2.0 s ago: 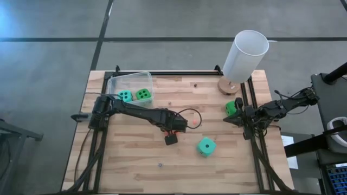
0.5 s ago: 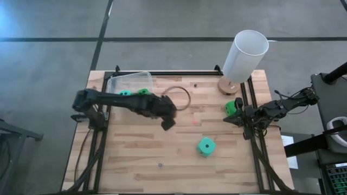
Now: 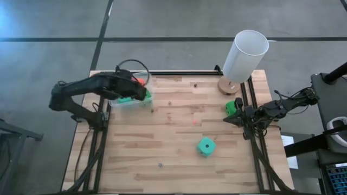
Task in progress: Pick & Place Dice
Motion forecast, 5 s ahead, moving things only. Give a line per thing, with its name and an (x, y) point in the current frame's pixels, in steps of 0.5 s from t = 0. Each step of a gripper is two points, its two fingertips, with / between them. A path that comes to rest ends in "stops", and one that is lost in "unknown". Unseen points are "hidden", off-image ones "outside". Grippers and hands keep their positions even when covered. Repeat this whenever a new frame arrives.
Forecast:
orange die: (138, 86) (129, 87) (126, 88) (126, 88) (125, 89) (124, 89) (124, 87) (125, 89) (124, 90) (124, 89) (124, 93)
robot's left gripper: (125, 85)/(139, 88) (113, 87)/(128, 87) (114, 88)/(129, 88) (114, 88)/(129, 87) (114, 89)/(129, 88) (111, 89)/(126, 89) (112, 85)/(126, 84) (113, 92)/(127, 90) (114, 94)/(128, 92) (112, 90)/(126, 88) (114, 98)/(128, 97)

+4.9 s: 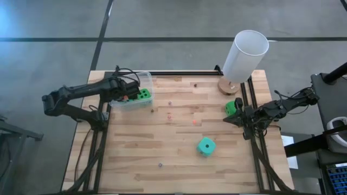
orange die: (124, 93) (123, 93) (124, 88) (124, 87) (124, 87) (125, 88) (124, 89) (119, 79) (122, 83) (124, 90) (125, 94)
robot's left gripper: (113, 97)/(128, 96) (114, 98)/(128, 96) (113, 93)/(127, 91) (114, 92)/(128, 90) (116, 93)/(130, 89) (117, 94)/(130, 90) (115, 95)/(129, 91) (112, 86)/(125, 81) (114, 90)/(127, 84) (117, 98)/(130, 93) (120, 102)/(132, 96)

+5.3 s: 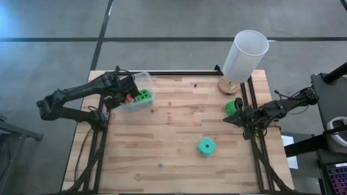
robot's left gripper: (121, 105)/(133, 98) (120, 104)/(133, 98) (120, 102)/(133, 96) (118, 100)/(131, 93) (118, 98)/(132, 93) (117, 87)/(130, 86) (117, 86)/(130, 90) (129, 97)/(139, 105) (138, 108)/(147, 119) (141, 109)/(149, 119) (141, 108)/(149, 120)
robot's right gripper: (223, 120)/(223, 120) (223, 120)/(223, 120) (223, 120)/(223, 120) (223, 120)/(223, 120) (223, 120)/(223, 120) (223, 120)/(223, 120) (223, 120)/(223, 120) (223, 120)/(223, 120) (223, 120)/(223, 120) (222, 127)/(222, 127) (221, 151)/(221, 151)

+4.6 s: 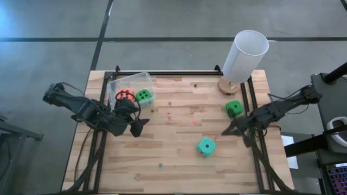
teal die: (206, 147) (206, 147) (196, 139) (186, 131) (176, 123) (175, 123) (175, 123) (175, 122) hidden hidden (175, 122)
robot's left gripper: (141, 109)/(149, 120) (141, 108)/(149, 120) (141, 108)/(148, 120) (141, 108)/(149, 121) (141, 108)/(148, 121) (141, 108)/(149, 121) (146, 109)/(153, 122) (159, 112)/(166, 124) (171, 117)/(178, 129) (169, 113)/(178, 123) (172, 116)/(181, 124)
robot's right gripper: (221, 135)/(221, 135) (220, 152)/(220, 152) (209, 150)/(209, 150) (193, 140)/(193, 140) (181, 128)/(181, 128) (191, 126)/(191, 126) (204, 129)/(204, 129) (213, 126)/(213, 126) stops

